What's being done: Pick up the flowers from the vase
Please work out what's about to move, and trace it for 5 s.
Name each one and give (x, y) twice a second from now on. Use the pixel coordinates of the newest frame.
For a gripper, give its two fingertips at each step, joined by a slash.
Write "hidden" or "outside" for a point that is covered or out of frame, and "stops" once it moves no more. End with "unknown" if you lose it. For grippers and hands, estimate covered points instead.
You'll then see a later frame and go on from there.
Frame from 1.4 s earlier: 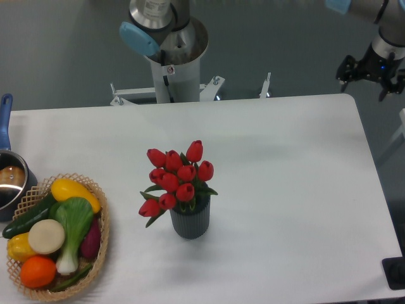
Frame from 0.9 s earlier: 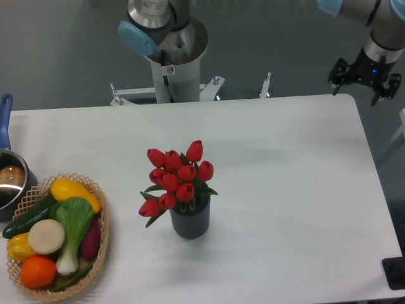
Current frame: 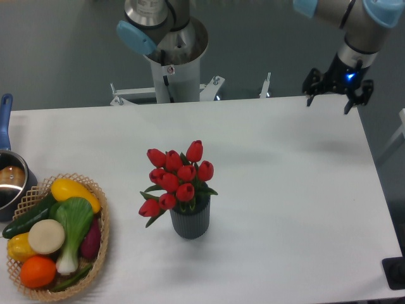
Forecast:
red tulip bouquet: (178, 182) (178, 182) (178, 182) (178, 182) (178, 182) (179, 183) (180, 186) (179, 183) (173, 165) (187, 156) (212, 143)
gripper: (344, 109)/(309, 103) (303, 147)/(269, 136) (283, 156)/(247, 137) (251, 171)/(217, 149) (228, 188)/(197, 162) (209, 197)/(180, 168) (188, 188)/(188, 188) (190, 181)/(190, 181) (182, 163)/(182, 163) (194, 153)/(194, 153) (214, 141)/(214, 141)

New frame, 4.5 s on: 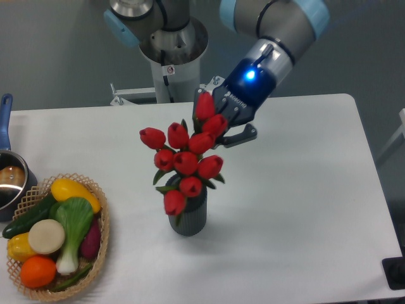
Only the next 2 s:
red tulip bouquet: (187, 156) (212, 143) (263, 146) (302, 160) (316, 163)
gripper: (194, 153)/(194, 153) (214, 141)/(214, 141) (258, 132)/(258, 132) (298, 147)/(298, 147) (321, 145)/(321, 145)

